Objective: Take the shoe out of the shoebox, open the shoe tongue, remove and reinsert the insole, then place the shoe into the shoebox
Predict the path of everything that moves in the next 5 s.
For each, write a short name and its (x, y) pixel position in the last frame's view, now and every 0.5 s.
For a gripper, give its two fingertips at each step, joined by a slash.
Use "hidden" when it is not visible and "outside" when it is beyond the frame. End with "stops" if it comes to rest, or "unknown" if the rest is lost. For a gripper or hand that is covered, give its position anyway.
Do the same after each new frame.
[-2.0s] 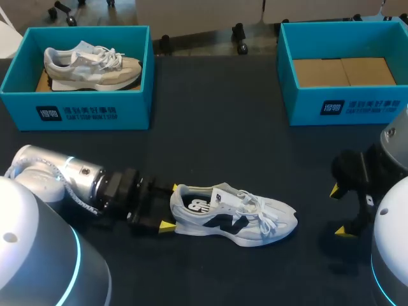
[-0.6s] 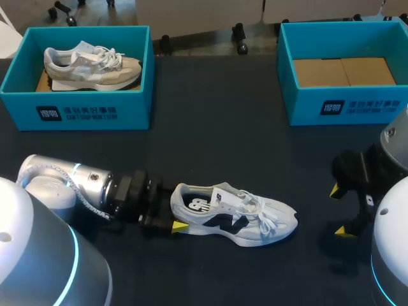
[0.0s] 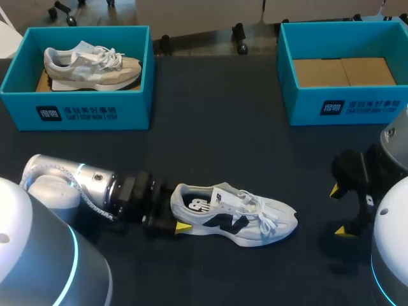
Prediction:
robot's right gripper: (339, 233)/(334, 200) (339, 233)/(334, 200) (339, 233)/(334, 200) (339, 233)/(334, 200) (339, 233)/(334, 200) (325, 225)/(329, 195) (291, 209)/(314, 188) (279, 201)/(316, 191) (255, 192)/(297, 196) (235, 197)/(276, 198) (223, 190)/(263, 190)

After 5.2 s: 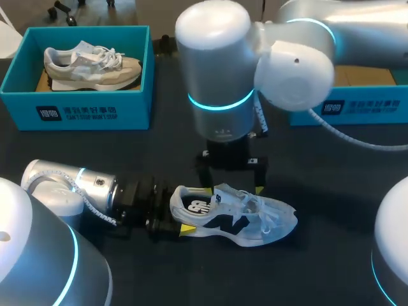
robot's right gripper: (214, 193)/(253, 192) (203, 198)/(241, 193) (206, 202)/(243, 194) (202, 204)/(236, 195) (212, 213)/(244, 199) (221, 213)/(252, 197) (228, 204)/(262, 192) (223, 201)/(258, 194) (232, 201)/(253, 198) (238, 200)/(254, 200) (247, 201)/(248, 201)

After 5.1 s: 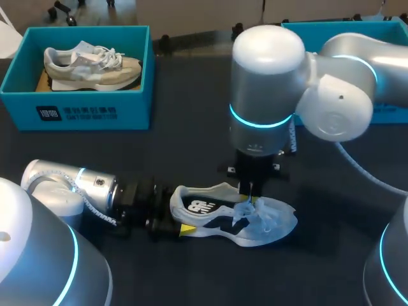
robot's right gripper: (249, 200)/(250, 200) (264, 198)/(265, 198) (282, 201)/(283, 201) (289, 207)/(290, 207) (291, 207)/(305, 208) (296, 203)/(321, 200) (290, 184)/(305, 174) (278, 170)/(278, 170) (271, 168)/(271, 168) (246, 175)/(246, 175) (232, 178)/(232, 178)

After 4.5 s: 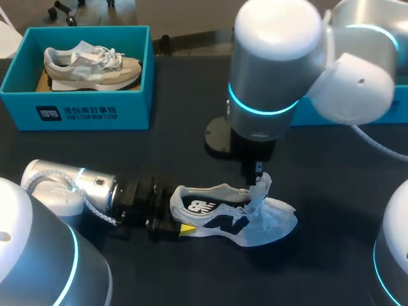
robot's right gripper: (246, 175)/(246, 175) (232, 178)/(232, 178) (223, 183)/(223, 183) (218, 183)/(218, 183) (219, 182)/(219, 182) (221, 184)/(221, 184) (221, 197)/(221, 197) (220, 204)/(220, 204) (219, 210)/(219, 210) (219, 203)/(219, 203) (214, 201)/(214, 201)

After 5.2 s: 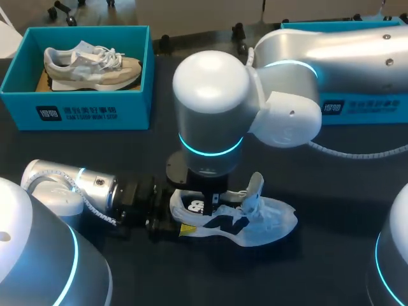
robot's right gripper: (212, 203)/(212, 203) (210, 201)/(210, 201) (202, 205)/(202, 205) (198, 204)/(198, 204) (207, 210)/(207, 210) (212, 210)/(212, 210) (217, 212)/(217, 212) (225, 201)/(225, 201) (227, 207)/(227, 207) (232, 206)/(232, 206) (233, 207)/(235, 197)

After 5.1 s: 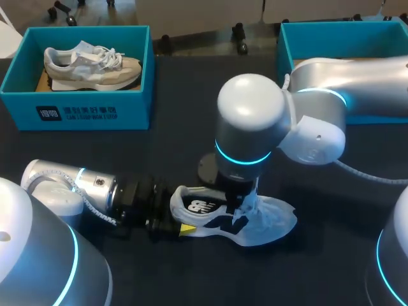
black insole: (227, 213) (227, 213) (227, 213) (227, 214) (227, 214) (227, 213) (227, 211) (227, 209) (227, 206) (223, 204) (221, 205)
robot's right gripper: (233, 207)/(235, 198) (229, 212)/(231, 203) (228, 212)/(230, 204) (227, 216)/(228, 215) (227, 215)/(227, 215) (230, 209)/(230, 208) (231, 205)/(231, 205) (233, 202)/(233, 202) (233, 200)/(233, 200) (227, 199)/(226, 191) (221, 196)/(221, 184)

